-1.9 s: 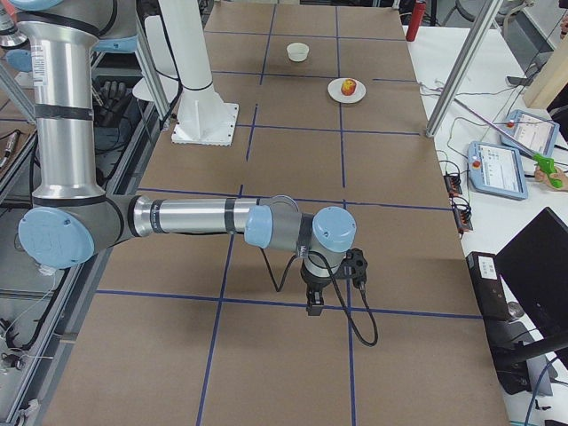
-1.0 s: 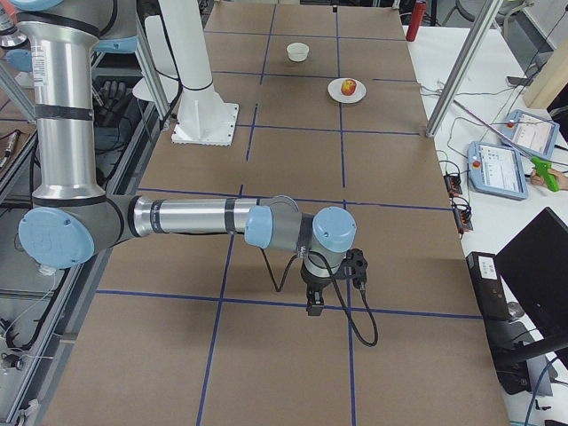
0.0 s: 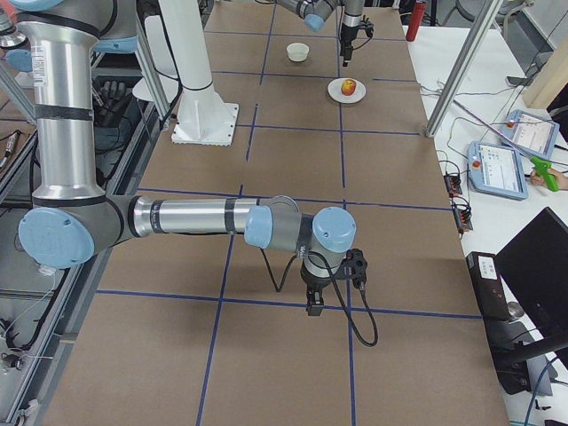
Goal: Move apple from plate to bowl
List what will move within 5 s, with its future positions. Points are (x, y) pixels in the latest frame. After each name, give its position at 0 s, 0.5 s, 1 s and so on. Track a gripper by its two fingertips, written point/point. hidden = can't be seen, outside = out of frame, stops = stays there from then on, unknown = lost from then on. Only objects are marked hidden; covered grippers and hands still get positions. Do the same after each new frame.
red and yellow apple: (349, 87) (349, 87) (349, 87) (349, 87) (349, 87) (348, 85) (343, 64) (330, 49) (309, 42) (300, 41) (299, 45)
right gripper: (345, 67)/(343, 57) (351, 80)/(348, 71) (351, 86)/(348, 76) (350, 90)/(348, 81) (350, 94)/(347, 84) (349, 92)/(346, 83) (344, 70)/(342, 62) (331, 55)/(329, 47) (309, 47)/(308, 39) (300, 46)/(299, 38) (299, 50)/(298, 42)

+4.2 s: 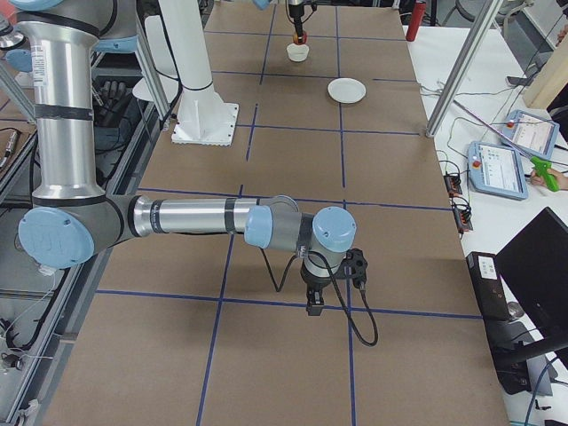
red and yellow apple: (300, 38) (299, 43) (299, 47) stops
right gripper: (300, 43)/(299, 35) (299, 48)/(298, 40) (299, 52)/(298, 44) (298, 54)/(297, 46) (299, 52)/(297, 44) (301, 49)/(299, 40) (315, 35)/(313, 27) (326, 23)/(324, 16) outside outside outside

